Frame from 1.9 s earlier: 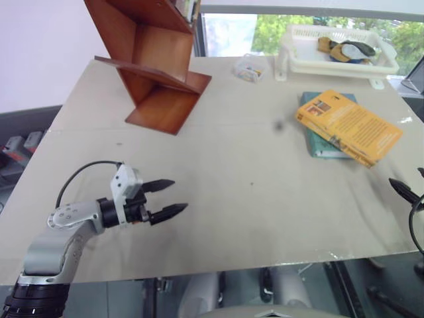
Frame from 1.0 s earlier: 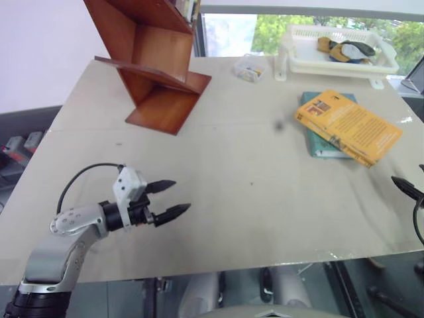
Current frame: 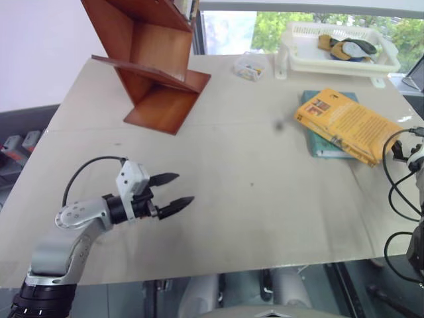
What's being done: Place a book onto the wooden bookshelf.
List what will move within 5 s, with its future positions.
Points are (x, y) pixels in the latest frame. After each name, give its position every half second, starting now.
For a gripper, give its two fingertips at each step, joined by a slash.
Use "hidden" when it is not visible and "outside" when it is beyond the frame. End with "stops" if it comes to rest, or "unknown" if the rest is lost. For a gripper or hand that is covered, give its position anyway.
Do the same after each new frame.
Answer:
orange hardcover book: (347, 126) (343, 124) (342, 124) (341, 123) (336, 122) (327, 123) (321, 123) (321, 123) (320, 123) (317, 123) (315, 123)
teal hardcover book: (336, 123) (332, 122) (331, 122) (331, 122) (331, 122) (331, 122) (331, 122) (331, 122) (330, 122) (327, 121) (325, 122)
right gripper: (388, 136)/(403, 129) (381, 141)/(397, 134) (396, 127)/(407, 119) (387, 122)/(389, 109) (371, 124)/(370, 108) (360, 125)/(358, 111) (353, 122)/(350, 108) (386, 117)/(386, 103) (398, 139)/(402, 129) (366, 150)/(376, 140) (353, 159)/(368, 150)

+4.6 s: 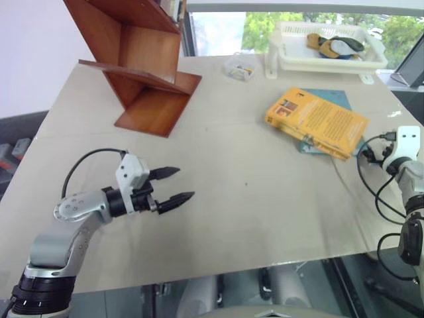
orange hardcover book: (317, 123) (315, 123) (312, 124) (314, 124) (304, 121) (294, 118) (288, 116) (288, 116) (290, 116) (295, 116) (295, 116)
teal hardcover book: (327, 121) (325, 122) (322, 122) (323, 123) (314, 123) (306, 122) (301, 122) (301, 122) (303, 122) (308, 123) (308, 123)
left gripper: (180, 169)/(195, 192) (179, 170)/(194, 193) (177, 171)/(192, 194) (175, 172)/(190, 195) (174, 170)/(190, 193) (175, 170)/(191, 193) (176, 170)/(191, 192) (177, 168)/(192, 191) (187, 164)/(202, 188) (227, 129)/(243, 147) (250, 127)/(267, 144)
right gripper: (358, 151)/(369, 142) (351, 161)/(368, 152) (345, 171)/(366, 162) (337, 164)/(359, 155) (323, 162)/(342, 152) (309, 171)/(323, 157) (294, 185)/(303, 165) (276, 178)/(290, 162) (269, 178)/(285, 163) (319, 187)/(331, 168) (343, 191)/(360, 169)

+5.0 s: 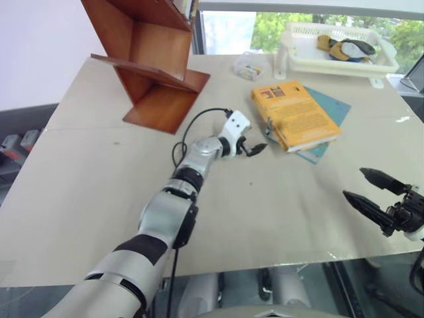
orange hardcover book: (295, 116) (297, 117) (300, 117) (300, 117) (300, 117) (300, 117) (300, 115) (315, 115) (306, 103) (298, 91) (263, 72)
left gripper: (250, 127)/(267, 144) (253, 124)/(272, 138) (256, 121)/(276, 132) (272, 132)/(268, 142) (287, 138)/(282, 140) (304, 129)/(295, 140) (296, 130)/(293, 138) (303, 138)/(299, 144) (277, 107)/(273, 115) (250, 77)/(246, 86) (212, 50)/(209, 62)
right gripper: (343, 191)/(360, 169) (345, 186)/(364, 165) (347, 182)/(368, 160) (348, 183)/(368, 162) (348, 183)/(368, 162) (351, 187)/(371, 165) (357, 191)/(378, 170) (360, 188)/(382, 167) (377, 174)/(399, 155) (395, 159)/(416, 143) (395, 150)/(414, 133)

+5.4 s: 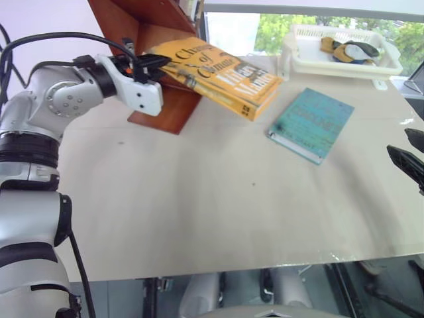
orange hardcover book: (214, 76) (170, 66) (151, 63) (147, 56) (148, 61) (148, 62) (149, 63) (150, 64) (147, 64) (143, 63) (137, 63)
left gripper: (172, 59)/(169, 69) (127, 55)/(125, 66) (107, 52)/(107, 63) (102, 48)/(102, 59) (86, 34)/(98, 69) (66, 24)/(89, 68) (96, 29)/(124, 59) (222, 92)/(237, 117) (240, 101)/(256, 120) (225, 92)/(248, 106) (219, 109)/(243, 121)
right gripper: (387, 146)/(405, 129) (384, 152)/(397, 131) (384, 160)/(383, 127) (380, 159)/(378, 127) (382, 162)/(381, 130) (385, 161)/(385, 130) (390, 159)/(388, 127) (395, 161)/(392, 129) (395, 162)/(393, 130) (393, 162)/(392, 130) (392, 162)/(392, 132)

